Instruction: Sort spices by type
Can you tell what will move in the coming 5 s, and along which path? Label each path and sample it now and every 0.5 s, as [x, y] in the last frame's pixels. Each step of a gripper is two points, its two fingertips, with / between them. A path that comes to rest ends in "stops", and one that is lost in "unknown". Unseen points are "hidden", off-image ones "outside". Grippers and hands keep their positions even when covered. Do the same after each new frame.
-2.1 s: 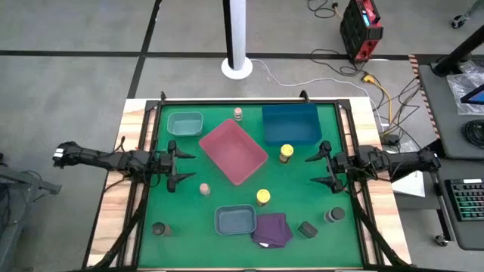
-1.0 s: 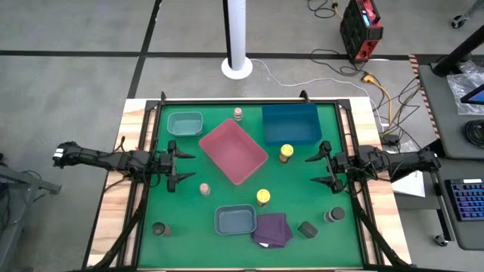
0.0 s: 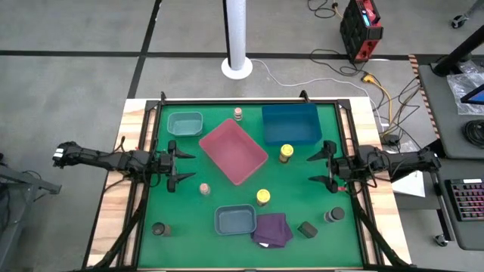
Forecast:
small pink-capped spice bottle: [205, 190] [205, 190] [205, 190] [205, 190] [205, 190] [205, 190] [205, 190] [205, 190] [205, 190] [209, 178] [225, 140]
robot's left gripper: [196, 159]/[196, 173] [195, 154]/[196, 169] [186, 136]/[184, 148] [164, 156]/[174, 162] [173, 162]/[185, 166] [192, 170]/[198, 182] [205, 179]/[206, 193] [203, 181]/[204, 195] [205, 186]/[206, 195] [207, 181]/[208, 189] [223, 131]/[227, 137]
robot's right gripper: [306, 179]/[304, 163] [318, 156]/[319, 137] [313, 119]/[319, 110] [308, 113]/[319, 101] [304, 115]/[316, 102] [298, 117]/[310, 105] stops

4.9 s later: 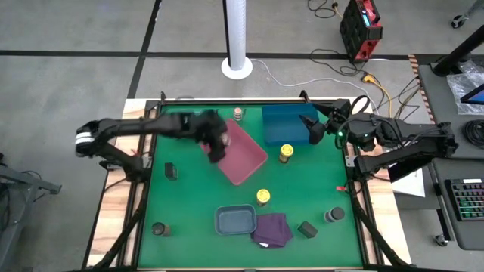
robot's left gripper: [224, 137]/[226, 144] [227, 137]/[231, 142] [223, 142]/[227, 148] [224, 141]/[228, 148] [221, 143]/[226, 150] [221, 141]/[226, 149] [219, 133]/[225, 141] [214, 121]/[221, 129] [211, 115]/[218, 123] [208, 118]/[215, 126] [207, 117]/[214, 125]
robot's right gripper: [299, 114]/[311, 104] [299, 114]/[311, 104] [299, 114]/[312, 103] [299, 113]/[313, 103] [299, 113]/[313, 103] [299, 113]/[313, 103] [294, 114]/[307, 104] [284, 123]/[300, 115] [284, 146]/[301, 142] [277, 147]/[293, 143] [278, 153]/[293, 149]

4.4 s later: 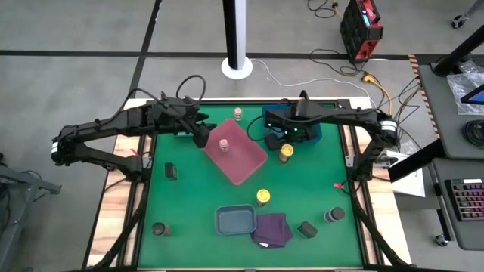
yellow-lidded spice jar: [286, 153] [286, 153] [286, 153] [285, 148] [285, 130] [298, 115] [306, 116] stops
robot's left gripper: [209, 117]/[215, 125] [207, 117]/[214, 125] [207, 117]/[214, 125] [207, 116]/[214, 124] [208, 115]/[215, 123] [207, 112]/[215, 119] [207, 112]/[214, 119] [207, 112]/[214, 119] [207, 112]/[214, 119] [205, 118]/[212, 124] [186, 156]/[195, 159]
robot's right gripper: [278, 147]/[294, 142] [278, 152]/[294, 148] [280, 153]/[291, 150] [281, 155]/[290, 153] [279, 124]/[288, 123] [295, 110]/[304, 108] [304, 114]/[313, 112] [303, 115]/[312, 113] [301, 114]/[314, 111] [303, 105]/[316, 102] [305, 100]/[317, 96]

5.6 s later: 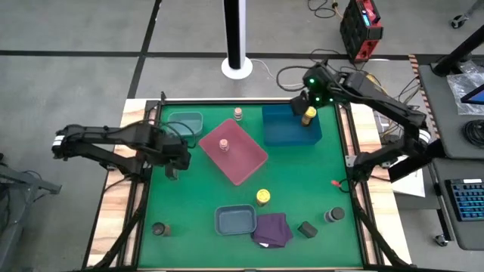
small black spice box: [171, 172] [171, 172] [171, 172] [172, 171] [178, 165] [178, 148] [177, 131] [176, 121] stops
robot's left gripper: [164, 164]/[175, 166] [163, 168]/[174, 169] [167, 169]/[174, 169] [169, 168]/[174, 169] [175, 162]/[180, 163] [169, 123]/[175, 124] [174, 116]/[179, 117] [173, 117]/[178, 117] [175, 117]/[180, 118] [173, 119]/[179, 120] [170, 119]/[181, 120]

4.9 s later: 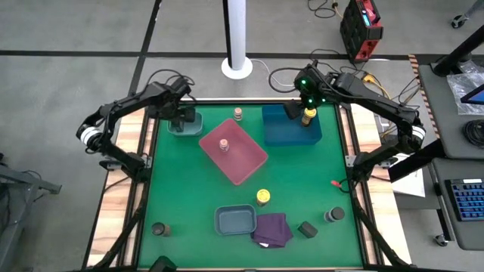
robot's left gripper: [170, 119]/[181, 120] [173, 116]/[183, 117] [182, 113]/[192, 116] [183, 111]/[193, 114] [183, 110]/[193, 114] [184, 110]/[193, 114] [184, 109]/[194, 112] [184, 109]/[194, 112] [185, 110]/[194, 114] [182, 111]/[190, 117] [178, 111]/[186, 117]
robot's right gripper: [288, 108]/[301, 101] [285, 106]/[297, 100] [302, 164]/[310, 157] [331, 208]/[345, 198] [334, 208]/[352, 202] [336, 217]/[354, 213] [328, 217]/[345, 214] [329, 216]/[339, 214] [332, 207]/[341, 204] [282, 204]/[290, 197] [253, 213]/[260, 205]

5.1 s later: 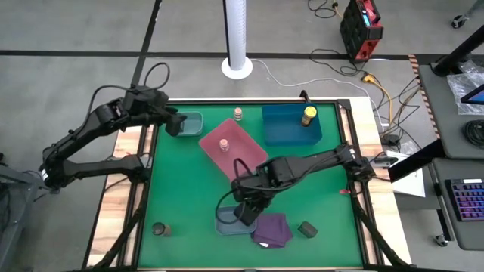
robot's left gripper: [178, 111]/[186, 117] [178, 112]/[186, 118] [179, 112]/[187, 119] [178, 111]/[186, 118] [177, 111]/[185, 118] [177, 110]/[185, 117] [177, 110]/[185, 117] [177, 110]/[185, 117] [177, 117]/[184, 123] [186, 143]/[192, 147] [172, 206]/[180, 211]
robot's right gripper: [249, 213]/[256, 205] [243, 218]/[248, 209] [244, 219]/[246, 209] [247, 222]/[247, 212] [247, 219]/[247, 209] [247, 219]/[246, 208] [247, 220]/[246, 207] [248, 220]/[248, 204] [256, 204]/[259, 190] [267, 153]/[272, 138] [291, 128]/[298, 115]

